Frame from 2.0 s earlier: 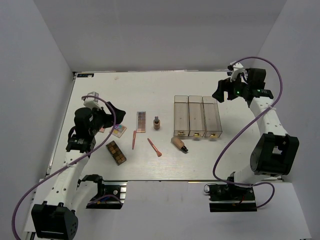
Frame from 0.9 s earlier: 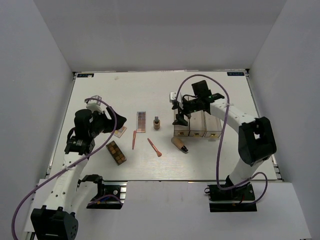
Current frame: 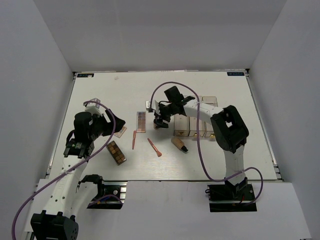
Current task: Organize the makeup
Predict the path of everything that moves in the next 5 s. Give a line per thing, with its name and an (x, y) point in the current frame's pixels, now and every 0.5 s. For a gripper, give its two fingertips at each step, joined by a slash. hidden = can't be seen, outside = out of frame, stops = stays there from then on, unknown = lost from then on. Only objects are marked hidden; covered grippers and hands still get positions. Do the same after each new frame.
small foundation bottle: (157, 123) (157, 122) (160, 105) (181, 100) (182, 107) stops
beige tube with black cap: (179, 145) (179, 145) (179, 145) (179, 145) (179, 145) (179, 145) (179, 145) (179, 145) (179, 145) (177, 143) (170, 136)
robot's left gripper: (113, 124)/(124, 121) (113, 124)/(124, 121) (117, 126)/(127, 122) (120, 127)/(130, 123) (128, 125)/(137, 121) (138, 127)/(148, 123) (140, 131)/(149, 129) (139, 130)/(149, 127) (136, 131)/(147, 129) stops
robot's right gripper: (155, 127)/(154, 116) (154, 125)/(154, 119) (157, 108)/(158, 102) (180, 100)/(183, 95) (179, 108)/(181, 103) (178, 106)/(183, 96) (187, 133)/(187, 131) (185, 151)/(186, 143) (181, 152)/(186, 142) (177, 148)/(179, 144) (173, 146)/(176, 141)

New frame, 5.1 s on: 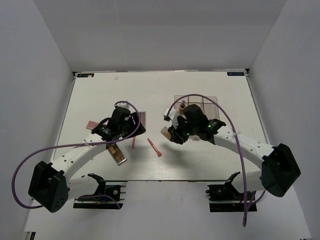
beige tube with black cap: (169, 135) (174, 121) (180, 117) (181, 119) stops
slim rose eyeshadow palette: (141, 121) (141, 121) (141, 121) (141, 121) (141, 121) (141, 121) (143, 119) (162, 104) (199, 101) (201, 110) (199, 112)
robot's left gripper: (135, 133)/(145, 130) (134, 133)/(144, 130) (133, 135)/(143, 132) (133, 134)/(145, 131) (135, 124)/(148, 122) (134, 120)/(146, 120) (136, 120)/(145, 120) (161, 95)/(169, 95) (197, 101)/(205, 101) (198, 105)/(207, 106) (194, 109)/(203, 110)
robot's right gripper: (171, 139)/(173, 134) (177, 123)/(181, 119) (180, 121)/(184, 118) (178, 119)/(184, 114) (181, 114)/(181, 114) (187, 116)/(189, 115) (185, 119)/(194, 110) (199, 109)/(199, 109) (217, 104)/(217, 104) (221, 104)/(221, 104) (221, 104)/(221, 104)

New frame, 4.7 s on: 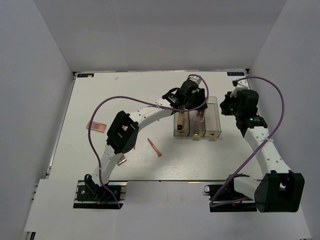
slim rose eyeshadow palette: (201, 110) (199, 113) (197, 115) (196, 117) (195, 118) stops
pink blush palette: (96, 127) (96, 127) (96, 127) (96, 127) (96, 127) (96, 127) hidden (96, 127) (96, 127) (95, 127) (109, 112)
robot's left gripper: (198, 106)/(207, 106) (193, 111)/(202, 112) (193, 111)/(203, 111) (195, 109)/(205, 109) (190, 94)/(191, 94) (128, 118)/(141, 114) (104, 135)/(114, 125) (96, 134)/(105, 123) (93, 135)/(102, 124) (93, 132)/(97, 125) (107, 117)/(112, 110)
robot's right gripper: (222, 104)/(222, 104) (221, 105)/(221, 105) (220, 105)/(220, 105) (219, 105)/(219, 105) (198, 121)/(206, 111) (188, 132)/(191, 119) (182, 132)/(186, 122) (182, 131)/(186, 122) (182, 132)/(185, 124) (182, 132)/(186, 124) (190, 122)/(190, 122)

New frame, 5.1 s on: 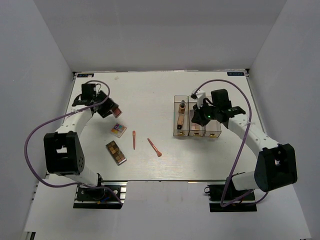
pink blush palette: (113, 109) (173, 97) (193, 108) (197, 113) (196, 119) (195, 121) (195, 121) hidden (195, 121) stops
robot's left gripper: (112, 112)/(118, 106) (171, 100)/(178, 98) (194, 110)/(202, 110) (193, 116)/(201, 115) (193, 115)/(202, 114) (189, 106)/(190, 106) (128, 126)/(141, 119) (99, 131)/(109, 120) (96, 136)/(106, 124) (98, 136)/(108, 124) (99, 136)/(109, 124)
robot's right gripper: (192, 120)/(192, 120) (213, 108)/(213, 108) (223, 106)/(223, 106) (223, 107)/(223, 107) (222, 107)/(222, 107) (202, 115)/(210, 108) (170, 130)/(174, 117) (132, 129)/(139, 117) (119, 138)/(127, 127) (117, 132)/(125, 120) (117, 134)/(125, 124)

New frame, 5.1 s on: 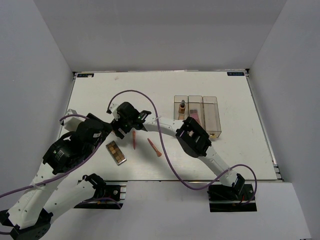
square multicolour palette: (118, 130) (118, 131) (117, 131) (133, 112) (166, 100) (198, 103) (197, 106) stops
robot's left gripper: (99, 136)/(109, 124) (98, 137)/(108, 125) (99, 139)/(109, 126) (98, 143)/(107, 131) (109, 159)/(121, 149) (113, 159)/(125, 150) (113, 159)/(126, 150) (113, 160)/(126, 151) (113, 160)/(126, 151) (112, 160)/(124, 151) (111, 158)/(123, 150)
robot's right gripper: (117, 135)/(125, 124) (116, 138)/(123, 127) (116, 137)/(123, 127) (130, 124)/(137, 115) (166, 109)/(172, 97) (202, 113)/(208, 101) (202, 112)/(203, 101) (201, 114)/(201, 103) (200, 114)/(199, 102) (200, 105)/(202, 92) (195, 109)/(198, 96)

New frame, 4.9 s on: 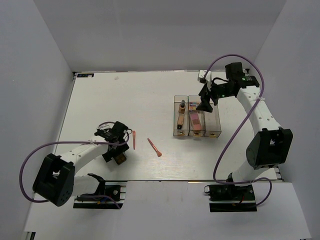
dark brown eyeshadow palette: (116, 152) (121, 150) (141, 133) (187, 111) (202, 112) (198, 116) (196, 119) stops
robot's left gripper: (111, 158)/(123, 151) (113, 154)/(121, 149) (136, 131)/(144, 127) (185, 108)/(193, 106) (197, 111)/(205, 110) (192, 117)/(201, 115) (193, 113)/(204, 111) (189, 107)/(190, 107) (136, 129)/(146, 125) (115, 145)/(125, 138) (114, 147)/(124, 139)
robot's right gripper: (196, 108)/(199, 95) (194, 110)/(197, 98) (196, 105)/(205, 94) (214, 91)/(214, 91) (222, 91)/(222, 91) (222, 93)/(222, 93) (220, 95)/(222, 94) (204, 108)/(205, 106) (173, 140)/(174, 136) (153, 149)/(156, 142) (149, 149)/(153, 142)

